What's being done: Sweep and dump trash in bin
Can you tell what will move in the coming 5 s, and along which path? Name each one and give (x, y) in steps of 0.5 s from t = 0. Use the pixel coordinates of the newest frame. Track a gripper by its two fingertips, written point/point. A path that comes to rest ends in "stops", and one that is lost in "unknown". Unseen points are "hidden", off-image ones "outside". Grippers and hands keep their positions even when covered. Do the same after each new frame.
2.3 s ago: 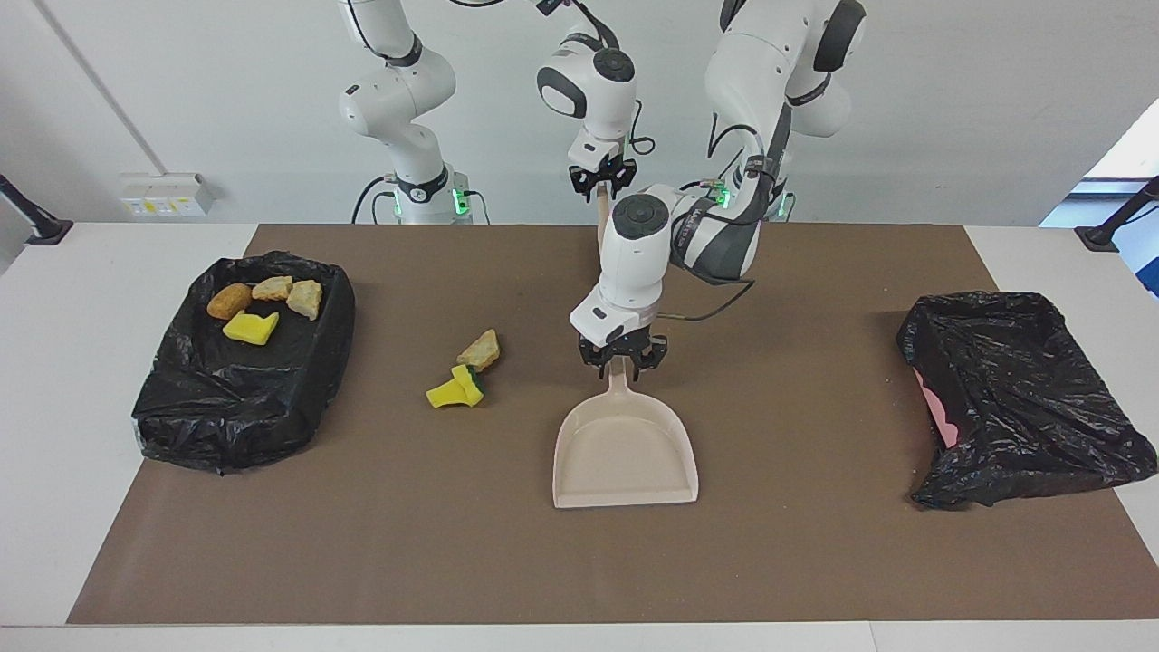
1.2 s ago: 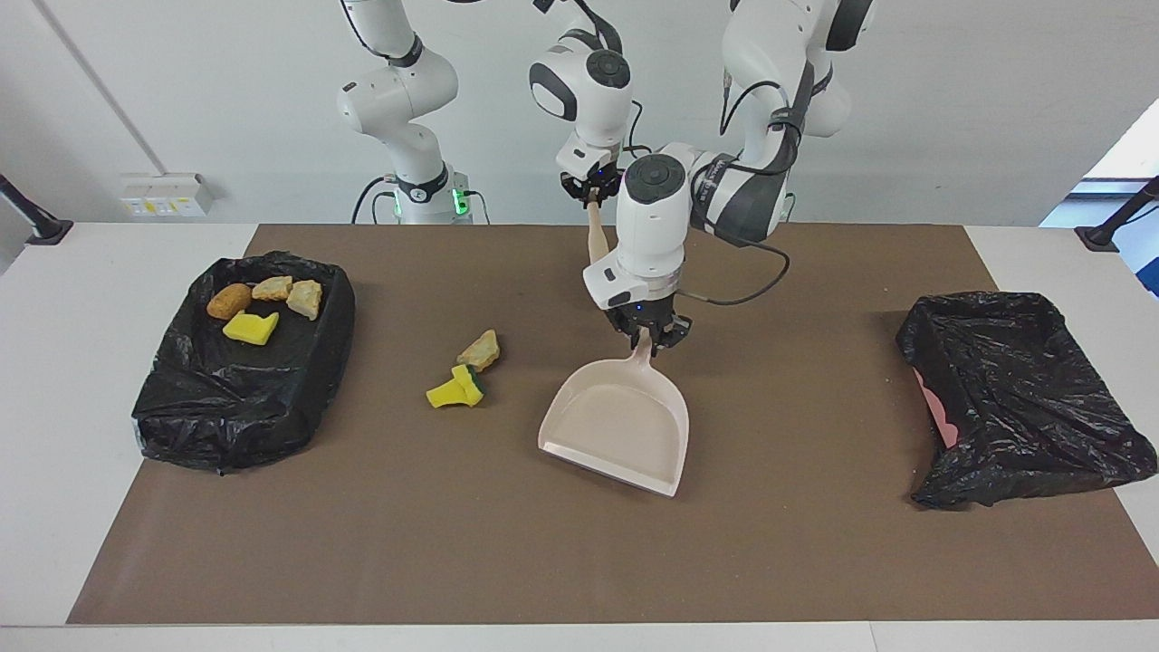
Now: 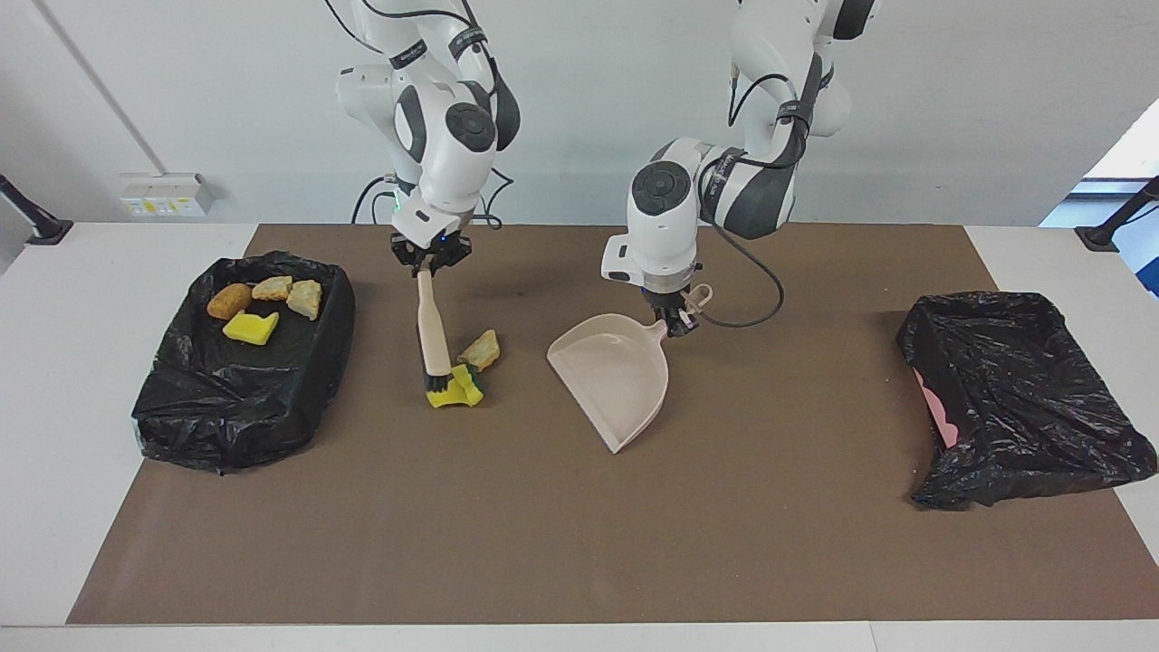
beige dustpan: (614, 375) (607, 357) (602, 345) (601, 344) (601, 344) (599, 344) (599, 344) (599, 344) (599, 347) (636, 356) (734, 355)
beige brush with black bristles: (431, 328) (396, 362) (461, 355) (517, 337) (539, 323) (519, 328) (508, 355) (539, 345) (511, 320) (494, 290) (533, 277)
tan bread piece: (478, 350) (478, 350) (494, 346) (545, 332) (566, 324) (560, 327) (564, 325) (565, 323) (564, 326) (597, 334) (691, 328)
yellow-green sponge piece: (467, 382) (467, 382) (504, 372) (554, 363) (580, 357) (581, 359) (581, 356) (587, 348) (585, 352) (617, 363) (712, 359)
yellow-green sponge piece: (446, 393) (446, 393) (498, 405) (546, 397) (574, 391) (578, 389) (582, 386) (595, 375) (598, 377) (631, 390) (726, 389)
robot's left gripper: (662, 322)/(672, 334) (656, 309)/(665, 321) (652, 303)/(659, 316) (652, 302)/(660, 314) (651, 302)/(658, 315) (649, 305)/(657, 317) (649, 305)/(656, 318) (649, 305)/(657, 318) (649, 307)/(656, 319) (681, 320)/(688, 332) (786, 323)/(793, 337)
robot's right gripper: (416, 274)/(429, 275) (381, 309)/(395, 308) (446, 305)/(459, 303) (510, 286)/(522, 283) (537, 270)/(548, 266) (483, 275)/(496, 270) (475, 318)/(487, 312) (518, 297)/(529, 291) (489, 271)/(502, 267) (488, 232)/(501, 231) (519, 227)/(532, 227)

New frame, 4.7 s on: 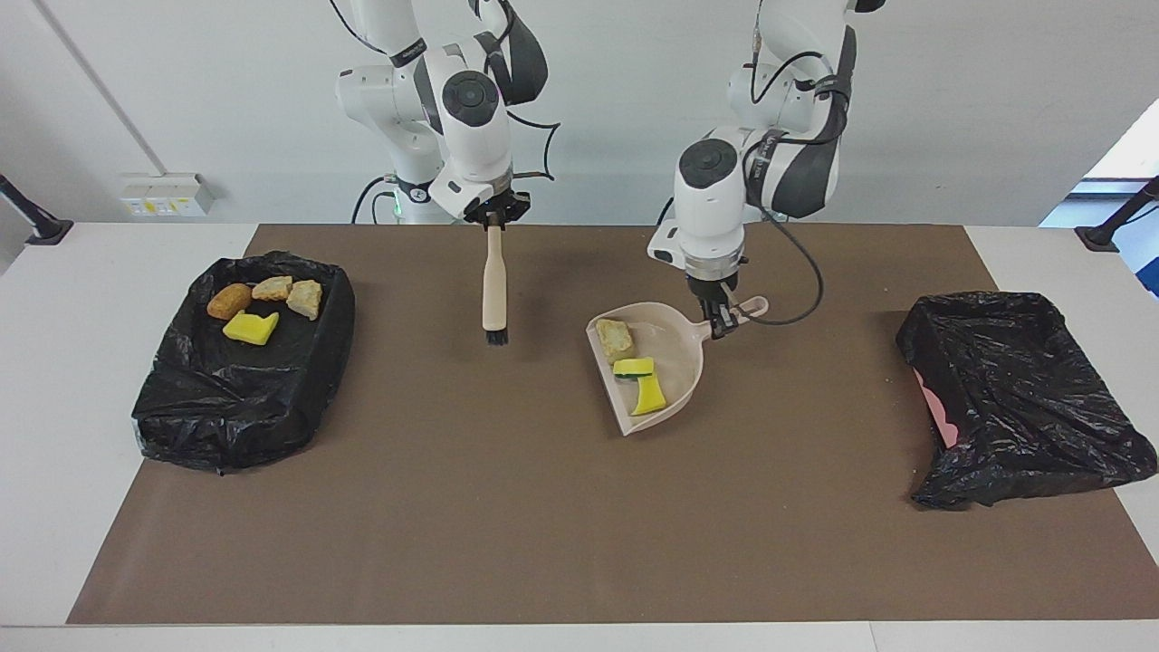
beige dustpan: (654, 360) (776, 352) (910, 336) (1028, 325) (1099, 320) (1116, 319) (1114, 319) (1045, 324) (899, 352) (764, 388) (681, 408)
beige brush with black bristles: (494, 281) (553, 275) (578, 276) (571, 273) stops
tan bread piece: (614, 337) (731, 323) (857, 308) (966, 304) (1036, 302) (1041, 301) (976, 321) hidden (980, 321) stops
yellow-green sponge piece: (634, 368) (753, 355) (891, 339) (1016, 329) (1080, 329) (1071, 334) (1041, 357) hidden (1045, 360) stops
yellow-green sponge piece: (648, 395) (767, 386) (912, 370) (1046, 359) (1110, 360) (1097, 365) (1039, 388) stops
robot's left gripper: (709, 323)/(716, 337) (837, 319)/(845, 334) (980, 296)/(993, 310) (1103, 268)/(1122, 281) outside outside outside (1120, 257)/(1140, 270) (937, 285)/(955, 295) (781, 318)/(799, 323) (669, 344)/(688, 346)
robot's right gripper: (489, 227)/(502, 227) (547, 229)/(559, 230) (573, 235)/(585, 235) (563, 232)/(574, 233) (562, 233)/(573, 234) (553, 240)/(592, 240) (521, 268)/(568, 271) (508, 272)/(558, 276) (444, 279)/(499, 282) (334, 273)/(391, 280) (224, 232)/(287, 235)

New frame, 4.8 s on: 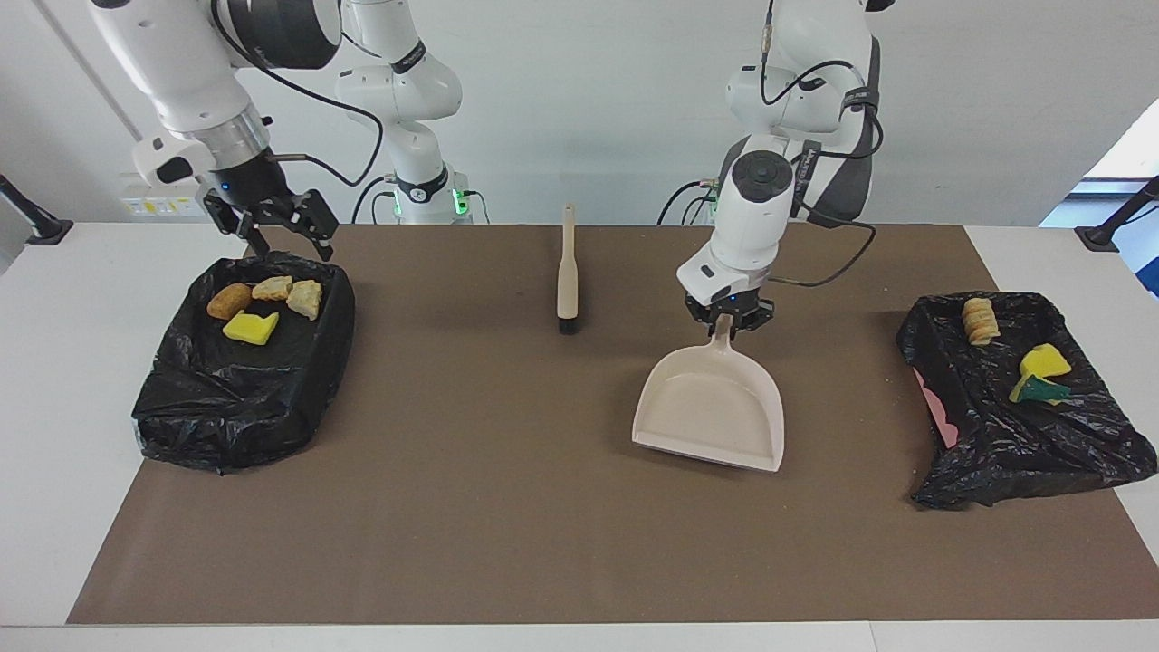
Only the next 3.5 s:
beige dustpan: (710, 400) (630, 422) (585, 439) (573, 435) stops
robot's left gripper: (711, 334)/(729, 337) (620, 355)/(638, 356) (577, 375)/(595, 376) (568, 370)/(585, 371) (568, 373)/(596, 374) (607, 354)/(661, 354) (725, 297)/(786, 303) (844, 232)/(912, 241)
robot's right gripper: (265, 253)/(324, 256) (205, 211)/(274, 214) (226, 200)/(293, 202) (231, 201)/(299, 202) (234, 200)/(302, 201) stops

